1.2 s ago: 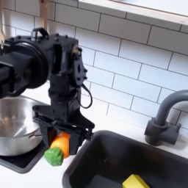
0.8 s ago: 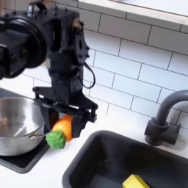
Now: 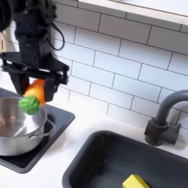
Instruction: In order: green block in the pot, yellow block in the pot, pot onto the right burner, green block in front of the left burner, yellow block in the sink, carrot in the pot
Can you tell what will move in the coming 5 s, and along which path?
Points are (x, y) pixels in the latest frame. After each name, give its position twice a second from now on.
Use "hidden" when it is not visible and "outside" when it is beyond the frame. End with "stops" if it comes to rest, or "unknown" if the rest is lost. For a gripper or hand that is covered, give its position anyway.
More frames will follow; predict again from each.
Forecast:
orange toy carrot: (33, 96) (15, 91) (14, 105) (14, 120) (14, 128) (14, 128) (13, 128) (13, 128) (13, 128) (14, 128) (14, 125)
gripper: (37, 89) (12, 80) (8, 87) (8, 87) outside outside outside outside outside outside outside

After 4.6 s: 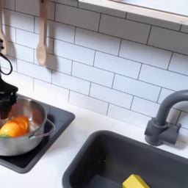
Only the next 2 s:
orange toy carrot: (14, 128) (14, 124) (14, 124) (15, 128) (16, 130)
steel pot: (19, 126) (17, 123) (19, 123) (25, 127) (27, 128)

